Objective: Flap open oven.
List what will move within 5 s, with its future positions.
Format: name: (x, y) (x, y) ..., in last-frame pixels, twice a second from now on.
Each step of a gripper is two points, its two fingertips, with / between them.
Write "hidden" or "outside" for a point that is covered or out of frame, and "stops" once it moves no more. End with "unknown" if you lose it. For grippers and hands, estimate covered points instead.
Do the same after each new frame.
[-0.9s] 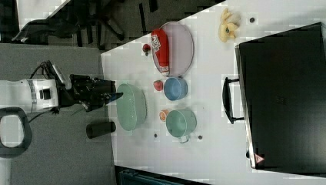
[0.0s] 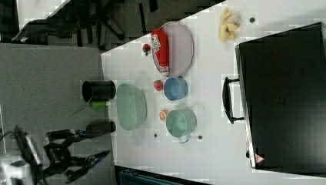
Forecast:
oven door with black handle: (241, 101) (241, 101) (241, 101) (241, 101) (241, 101) (241, 101) (241, 101) (241, 101) (238, 100) (232, 99) (232, 99)
black robot gripper: (111, 151)/(103, 132) (130, 141)/(124, 129) (149, 131)/(144, 126) (182, 121)/(177, 117) (212, 112)/(207, 109) (225, 108)/(220, 106) (239, 105)/(234, 103) (241, 102)/(235, 101) (234, 100)/(229, 100) (222, 100)/(219, 100) (221, 101)/(218, 101)

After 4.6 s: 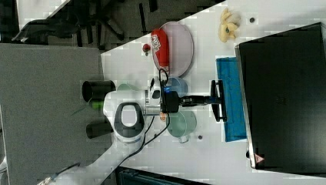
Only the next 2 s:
black robot gripper: (221, 100)/(218, 100) (221, 101)/(218, 101) (222, 102)/(219, 102) (217, 103)/(214, 102) (170, 102)/(168, 98)

